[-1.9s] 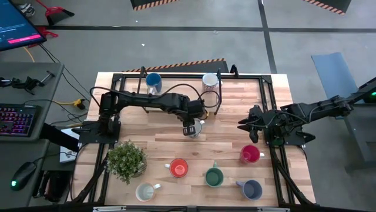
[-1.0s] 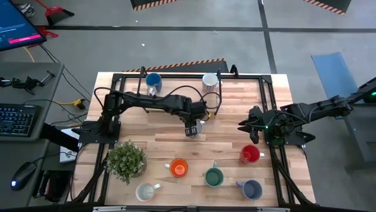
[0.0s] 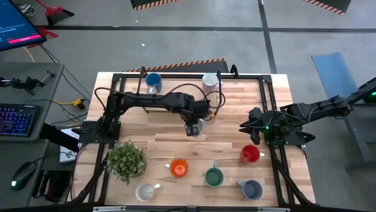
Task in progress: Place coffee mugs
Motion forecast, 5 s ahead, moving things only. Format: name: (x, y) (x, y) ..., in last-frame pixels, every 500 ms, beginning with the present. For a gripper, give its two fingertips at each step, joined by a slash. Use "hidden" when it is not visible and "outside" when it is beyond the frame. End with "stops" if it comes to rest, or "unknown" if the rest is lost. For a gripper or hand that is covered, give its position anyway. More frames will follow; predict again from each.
white mug with dark pattern: (194, 126) (186, 98) (190, 89) (191, 89) (191, 89) (191, 89) (191, 89) (192, 88) (193, 86) (194, 85) hidden
robot's left gripper: (194, 119)/(194, 120) (183, 92)/(184, 92) (187, 81)/(188, 82) (187, 84)/(187, 84) (187, 80)/(190, 83) (185, 80)/(188, 84) (181, 91)/(183, 95) (182, 89)/(184, 92) (185, 86)/(187, 89) (186, 93)/(188, 96) (193, 91)/(195, 94)

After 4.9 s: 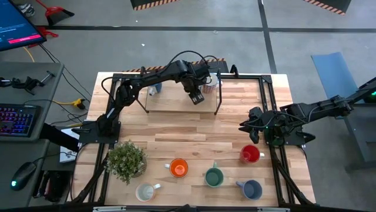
red mug: (250, 154) (250, 154) (250, 154) (250, 154) (250, 154) (250, 154) (250, 154) (250, 154) (248, 152) (229, 139) (212, 124)
robot's left gripper: (193, 92)/(195, 95) (192, 89)/(194, 92) (183, 99)/(185, 102) (177, 135)/(177, 139) (170, 151)/(171, 156) (149, 132)/(150, 137) (141, 129)/(143, 134) (141, 128)/(142, 132) (141, 128)/(142, 132) (141, 126)/(143, 130) (141, 124)/(143, 128)
robot's right gripper: (239, 129)/(240, 126) (239, 129)/(240, 126) (239, 132)/(240, 128) (237, 133)/(237, 129) (241, 137)/(241, 134) (243, 140)/(243, 137) (249, 143)/(248, 139) (249, 149)/(249, 145) (245, 148)/(245, 145) (228, 136)/(228, 136) (201, 100)/(201, 100)

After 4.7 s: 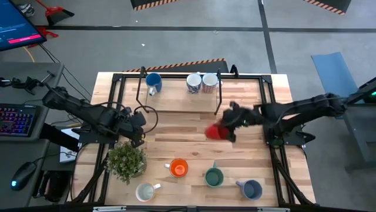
red mug: (217, 132) (209, 118) (202, 104) (200, 100) stops
robot's right gripper: (217, 123)/(217, 123) (191, 88)/(191, 88) (192, 92)/(192, 92) (202, 93)/(202, 93) (201, 94)/(201, 94) (201, 95)/(201, 94) (201, 96)/(201, 95) (201, 95)/(201, 95) (201, 95)/(201, 95) (200, 97)/(202, 94) (202, 96)/(204, 93)

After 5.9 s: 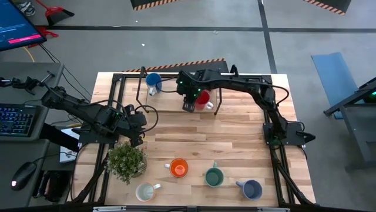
robot's left gripper: (144, 124)/(145, 128) (144, 124)/(145, 128) (144, 124)/(145, 128) (144, 124)/(145, 128) (144, 124)/(145, 128) (146, 125)/(147, 129) (146, 124)/(147, 129) (156, 125)/(157, 129) (181, 139)/(181, 144) (179, 155)/(179, 160) (178, 158)/(178, 163)
robot's right gripper: (185, 102)/(186, 98) (190, 101)/(191, 98) (193, 100)/(194, 96) (191, 98)/(192, 94) (192, 100)/(193, 97) (195, 101)/(196, 98) (186, 107)/(187, 104) (212, 135)/(211, 131) (241, 144)/(242, 140) (243, 154)/(243, 150) (242, 156)/(242, 152)

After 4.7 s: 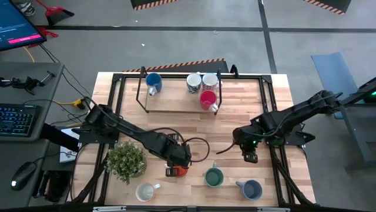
orange mug: (178, 168) (178, 168) (178, 168) (175, 139) (173, 105) (174, 94) (175, 92) (175, 90) stops
robot's left gripper: (178, 155)/(178, 160) (178, 159)/(178, 164) (178, 159)/(178, 160) (175, 135)/(175, 135) (172, 95)/(172, 95) (172, 86)/(172, 86) (171, 83)/(171, 84) (171, 80)/(173, 83) (174, 81)/(176, 84) (175, 97)/(176, 101) (176, 92)/(177, 96)
robot's right gripper: (243, 156)/(243, 152) (241, 156)/(241, 152) (238, 157)/(238, 153) (235, 153)/(235, 149) (231, 152)/(231, 148) stops

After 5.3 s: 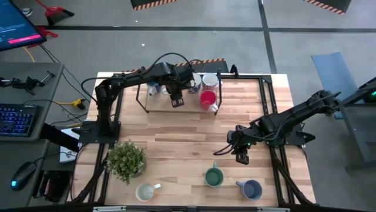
grey-blue mug: (251, 190) (251, 190) (251, 190) (251, 190) (251, 189) (250, 189) hidden hidden hidden hidden (186, 104)
robot's left gripper: (176, 92)/(177, 96) (176, 93)/(177, 96) (169, 143)/(169, 147) (173, 145)/(173, 150) (174, 143)/(174, 147) (174, 143)/(174, 147) (172, 137)/(172, 142) (160, 122)/(160, 127) (136, 118)/(136, 122) (131, 116)/(131, 120) (132, 115)/(132, 119)
robot's right gripper: (232, 154)/(232, 150) (232, 154)/(232, 150) (246, 168)/(245, 164) (251, 181)/(250, 177) (252, 187)/(251, 183) (247, 184)/(247, 180) (239, 170)/(239, 170) (228, 144)/(228, 144) (198, 117)/(198, 117) (184, 96)/(184, 96) (188, 98)/(188, 98)

